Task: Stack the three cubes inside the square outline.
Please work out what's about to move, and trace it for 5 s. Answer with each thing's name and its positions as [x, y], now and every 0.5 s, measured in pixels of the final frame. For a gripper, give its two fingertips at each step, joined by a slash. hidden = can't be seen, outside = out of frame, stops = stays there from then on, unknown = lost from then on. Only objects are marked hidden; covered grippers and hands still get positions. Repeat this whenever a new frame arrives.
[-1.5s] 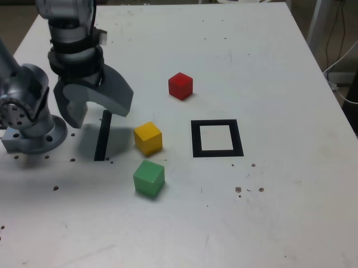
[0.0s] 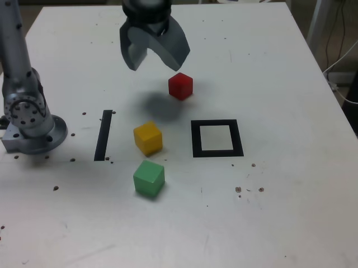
red cube: [181, 86] [181, 86] [181, 86] [181, 86] [181, 86] [182, 85] [185, 99] [190, 117] [218, 135] [211, 130] [220, 128]
gripper: [181, 80]/[141, 65] [189, 93]/[153, 74] [191, 99]/[159, 82] [191, 102]/[165, 86] [183, 95]/[171, 89] [181, 90]/[175, 87] [188, 85]/[180, 83] [191, 122]/[182, 121] [220, 139]/[211, 140] [215, 134]/[205, 135] [225, 132]/[213, 133]

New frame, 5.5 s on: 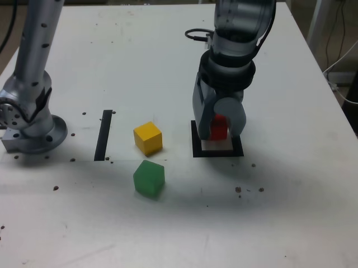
red cube: [216, 126] [216, 132] [216, 137] stops
yellow cube: [148, 138] [148, 138] [148, 138] [148, 138] [148, 138] [149, 138] [149, 139] [149, 140] [152, 140] [155, 119] [190, 113]
gripper: [224, 132]/[209, 132] [250, 136]/[205, 135] [248, 124]/[200, 123] [204, 103]/[154, 106] [156, 111]/[110, 119] [166, 132]/[124, 141] [158, 140]/[127, 147] [158, 141]/[133, 148] [157, 143]/[141, 147] [155, 124]/[146, 126] [192, 114]/[182, 115]

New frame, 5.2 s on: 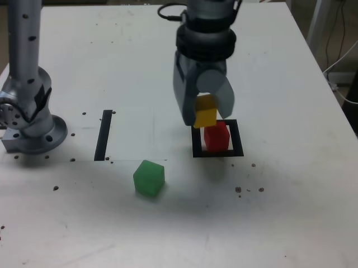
yellow cube: [204, 111] [210, 120] [215, 119] [220, 118] [220, 119] [220, 121] stops
gripper: [205, 118]/[195, 118] [210, 127]/[199, 127] [221, 123]/[210, 124] [222, 124]/[212, 125] [230, 125]/[211, 126] [257, 119]/[209, 124] [247, 110]/[198, 115] [213, 126]/[157, 117] [177, 172]/[129, 147] [176, 196]/[135, 175] [150, 181]/[143, 178]

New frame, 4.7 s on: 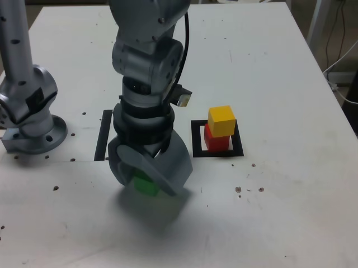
green cube: [149, 178] [145, 176] [146, 168] [168, 134] [203, 108] [223, 104] [227, 100] [226, 103] [225, 106] stops
gripper: [163, 193]/[137, 180] [147, 177]/[146, 176] [135, 168]/[135, 168] [145, 139]/[145, 139] [193, 109]/[193, 109] [213, 108]/[213, 108] [218, 102]/[218, 102] [217, 105]/[214, 105] [259, 109]/[213, 108] [256, 107]/[205, 105] [244, 78]/[187, 80]

